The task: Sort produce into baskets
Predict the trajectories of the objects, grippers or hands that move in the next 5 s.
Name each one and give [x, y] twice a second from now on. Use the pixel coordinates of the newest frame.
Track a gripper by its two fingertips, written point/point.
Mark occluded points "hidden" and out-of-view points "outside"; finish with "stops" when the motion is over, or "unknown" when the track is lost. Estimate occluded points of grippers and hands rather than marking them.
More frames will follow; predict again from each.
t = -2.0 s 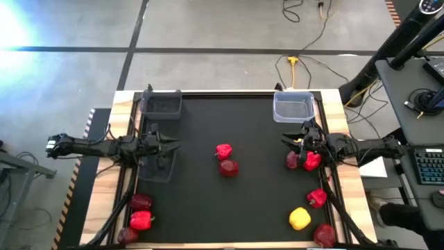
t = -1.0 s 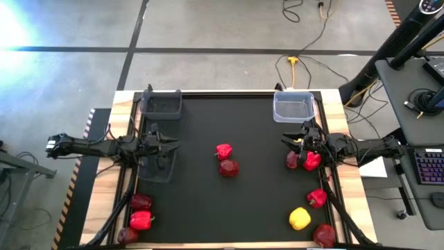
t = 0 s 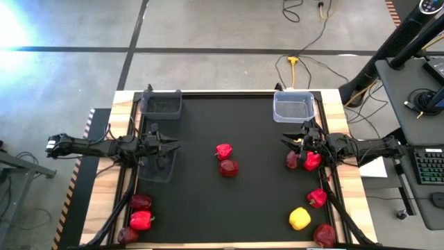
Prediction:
left gripper: [179, 140]/[180, 145] [179, 140]/[180, 145] [179, 140]/[180, 145] [176, 133]/[176, 138] [178, 142]/[178, 147] [217, 147]/[217, 158] [222, 152]/[223, 167] [228, 157]/[228, 176] [227, 158]/[228, 178] [230, 162]/[228, 178] [234, 162]/[233, 177]

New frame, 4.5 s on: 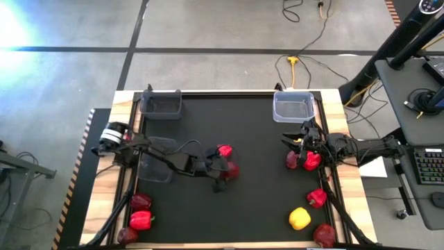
dark red apple: [230, 170] [234, 170] [247, 149] [252, 132] stops
left gripper: [230, 162]/[228, 178] [234, 162]/[233, 177] [248, 142]/[249, 156] [253, 125]/[256, 139] [243, 126]/[247, 142] [231, 133]/[235, 151] [210, 146]/[212, 166] [206, 152]/[207, 172] [214, 150]/[213, 173] [207, 143]/[207, 166] [199, 139]/[200, 162]
right gripper: [282, 134]/[281, 140] [282, 134]/[281, 140] [282, 134]/[281, 140] [282, 134]/[281, 140] [282, 134]/[281, 140] [282, 134]/[281, 140] [282, 134]/[281, 140] [285, 131]/[284, 137] [280, 131]/[281, 137] [252, 133]/[251, 141] [246, 123]/[243, 139]

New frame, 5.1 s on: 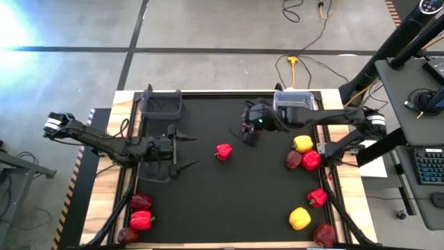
dark red apple: [251, 129] [251, 129] [251, 130] [264, 109] [286, 96] [285, 105] [284, 101] [284, 103] stops
right gripper: [246, 121]/[243, 139] [250, 120]/[248, 139] [251, 122]/[250, 138] [266, 102]/[262, 116] [288, 89]/[283, 103] [287, 98]/[282, 111] [287, 94]/[281, 108] [287, 97]/[281, 110] [289, 96]/[279, 113] [282, 99]/[276, 117] [285, 142]/[285, 163]

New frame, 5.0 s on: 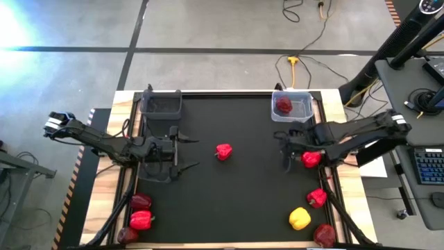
left gripper: [199, 141]/[200, 163] [201, 142]/[202, 164] [201, 142]/[202, 164] [201, 142]/[202, 164] [201, 142]/[202, 164] [200, 142]/[202, 164] [200, 141]/[202, 163] [200, 140]/[201, 162] [203, 137]/[205, 159] [210, 129]/[213, 153] [215, 125]/[219, 149]
right gripper: [285, 142]/[285, 163] [290, 149]/[296, 167] [291, 151]/[296, 168] [290, 153]/[295, 167] [285, 139]/[288, 154] [281, 104]/[277, 119] [280, 112]/[277, 128] [279, 119]/[276, 138] [285, 147]/[287, 162] [302, 205]/[315, 207] [312, 240]/[332, 234]

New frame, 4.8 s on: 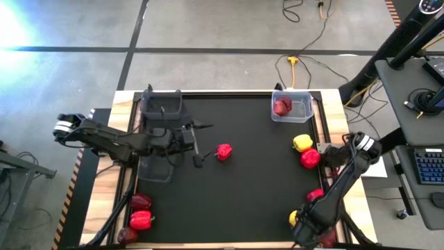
red and yellow pomegranate: [325, 235] [325, 235] [325, 235] [324, 235] [319, 232] [298, 224] [278, 208] [262, 203] [247, 193] [243, 193] [246, 195]
yellow bell pepper: [300, 219] [300, 218] [300, 218] [301, 217] [297, 217] [285, 209] [275, 195] [274, 191] stops
left gripper: [214, 125]/[218, 149] [216, 125]/[221, 149] [219, 126]/[223, 148] [219, 126]/[223, 148] [219, 126]/[223, 148] [219, 126]/[223, 148] [219, 126]/[223, 148] [218, 125]/[222, 148] [214, 140]/[215, 163] [206, 164]/[203, 189] [199, 178]/[196, 204]
right gripper: [312, 240]/[332, 234] [312, 240]/[333, 233] [313, 239]/[334, 232] [314, 239]/[334, 231] [309, 234]/[328, 231] [290, 219]/[307, 231] [271, 200]/[283, 218] [258, 193]/[267, 216] [250, 186]/[254, 210] [242, 183]/[248, 207] [239, 185]/[249, 206]

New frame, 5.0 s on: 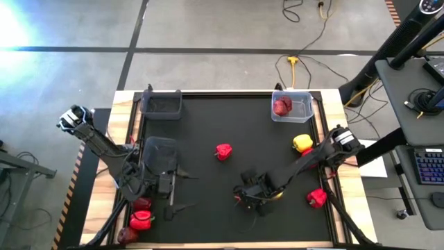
red and yellow pomegranate: [246, 195] [241, 195] [264, 137] [288, 105] [297, 103] [301, 107] [300, 111] stops
red bell pepper: [141, 220] [141, 220] [141, 220] [141, 220] [141, 220] [141, 220] [141, 220] [141, 220] [141, 220] [141, 221] [153, 226]
left gripper: [199, 178]/[196, 204] [199, 178]/[196, 204] [199, 178]/[196, 204] [200, 178]/[198, 205] [200, 178]/[198, 205] [200, 178]/[198, 205] [196, 171]/[196, 197] [176, 183]/[169, 203] [157, 195]/[143, 209] [148, 201]/[131, 211] [149, 208]/[131, 215]
right gripper: [239, 185]/[249, 206] [237, 186]/[246, 204] [263, 128]/[264, 146] [290, 97]/[284, 113] [300, 95]/[293, 112] [304, 96]/[294, 112] [266, 115]/[260, 138] [250, 126]/[248, 149] [235, 138]/[235, 161] [228, 143]/[228, 164] [228, 144]/[227, 164]

